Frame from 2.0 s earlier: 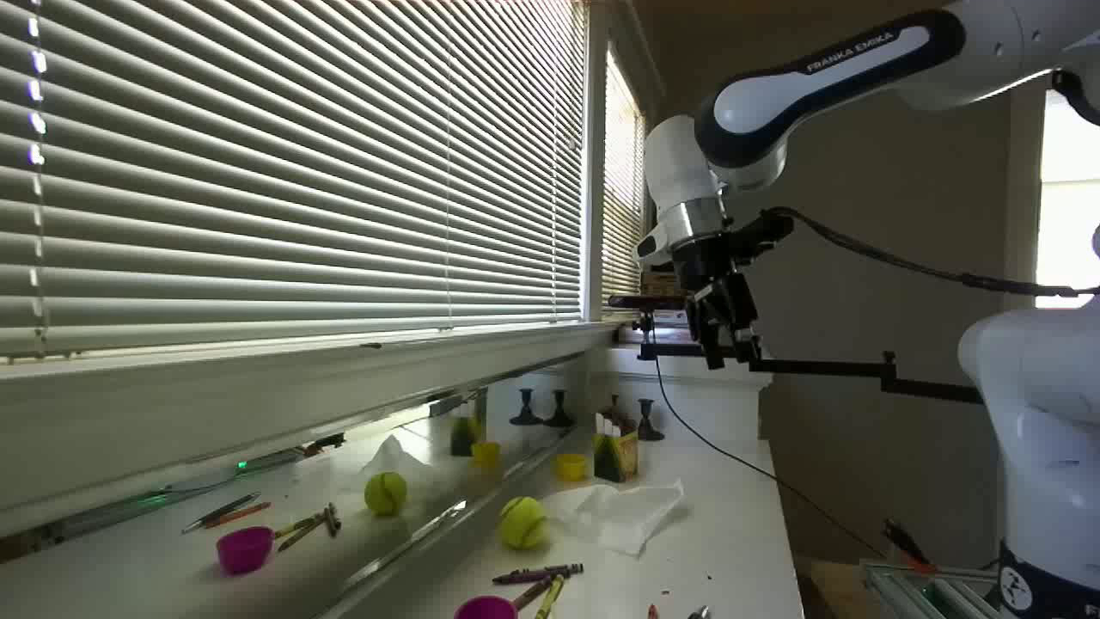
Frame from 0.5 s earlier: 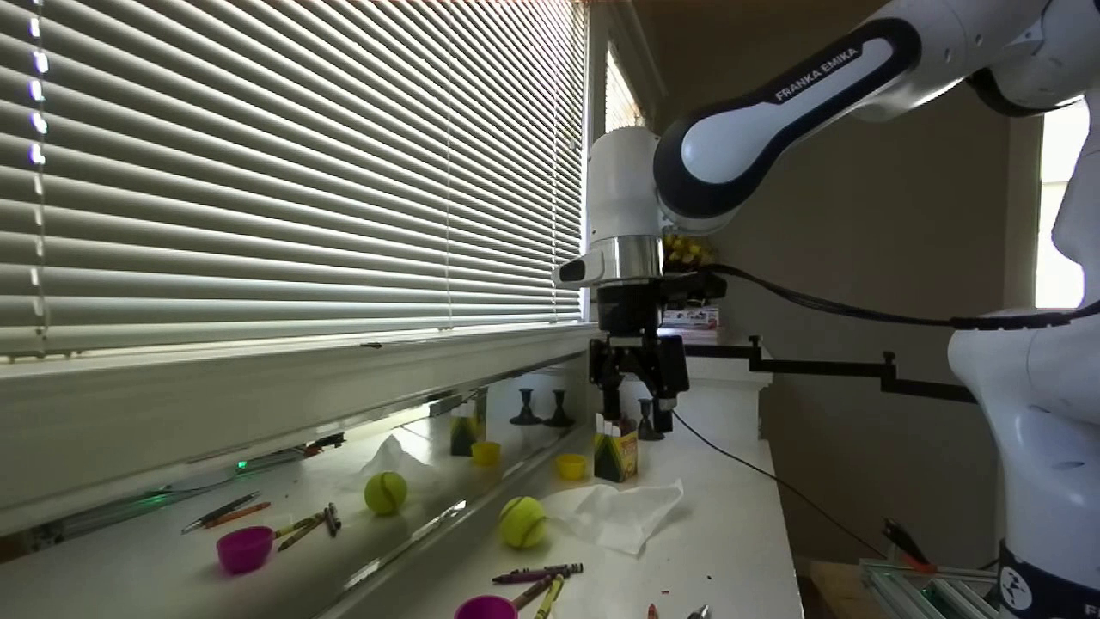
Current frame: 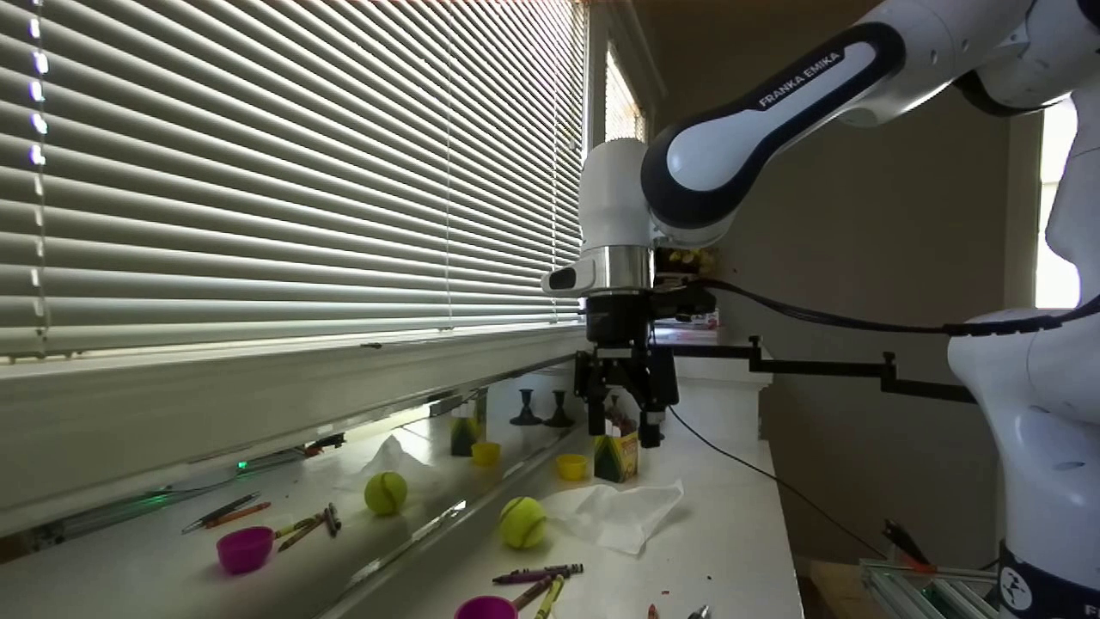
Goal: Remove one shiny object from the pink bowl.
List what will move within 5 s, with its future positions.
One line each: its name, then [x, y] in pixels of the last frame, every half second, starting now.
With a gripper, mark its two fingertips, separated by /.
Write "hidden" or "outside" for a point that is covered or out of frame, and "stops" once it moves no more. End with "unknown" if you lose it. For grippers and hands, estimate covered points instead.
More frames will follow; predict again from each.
gripper: [598, 434]/[646, 446] [576, 469]/[631, 478] [537, 499]/[596, 510] [497, 523]/[548, 537] [486, 550]/[518, 561] [488, 579]/[512, 587] [487, 591]/[508, 598] [475, 603]/[497, 613] outside outside outside

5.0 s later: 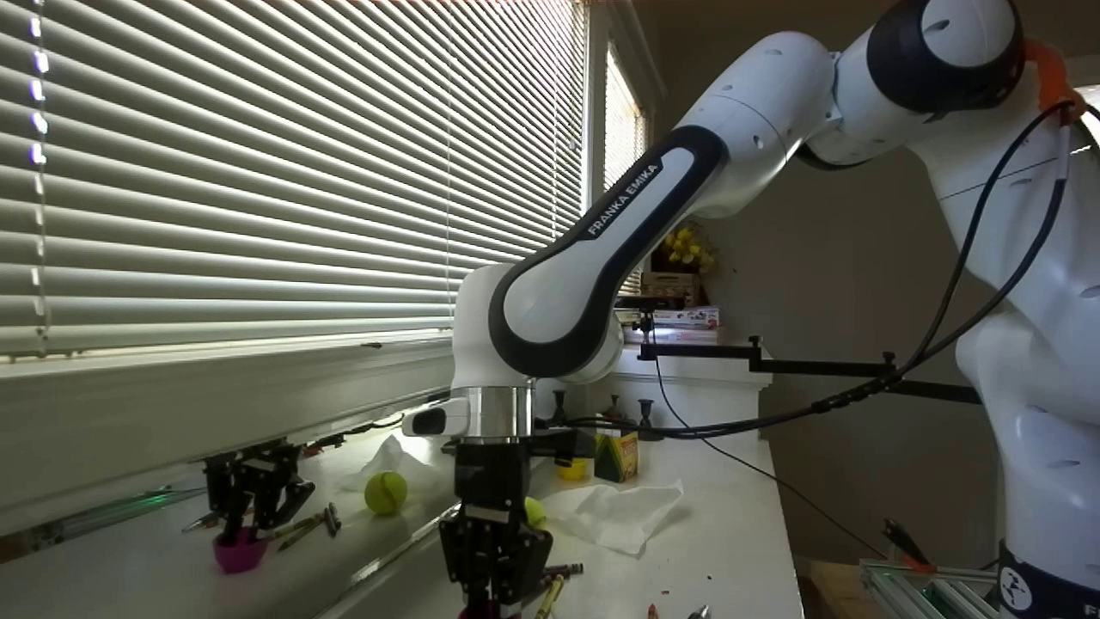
gripper: outside outside outside outside outside outside outside [539, 569]/[547, 569] [551, 560]/[559, 560] [566, 613]/[575, 613] outside

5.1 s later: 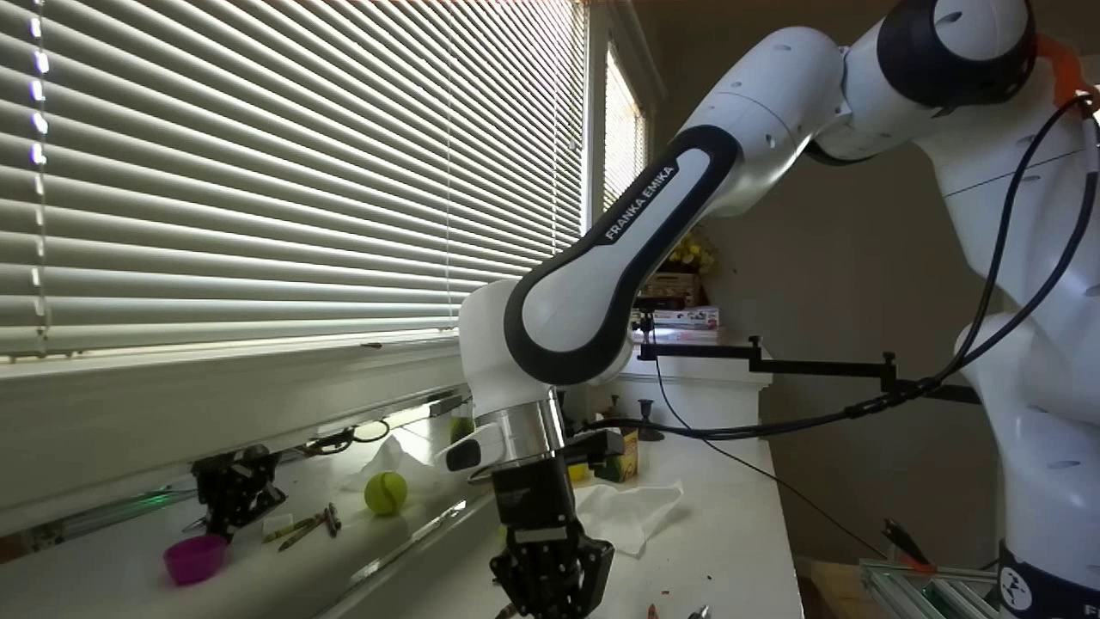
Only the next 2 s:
gripper: outside outside [512, 594]/[581, 613] [507, 514]/[547, 548] [517, 443]/[535, 481]

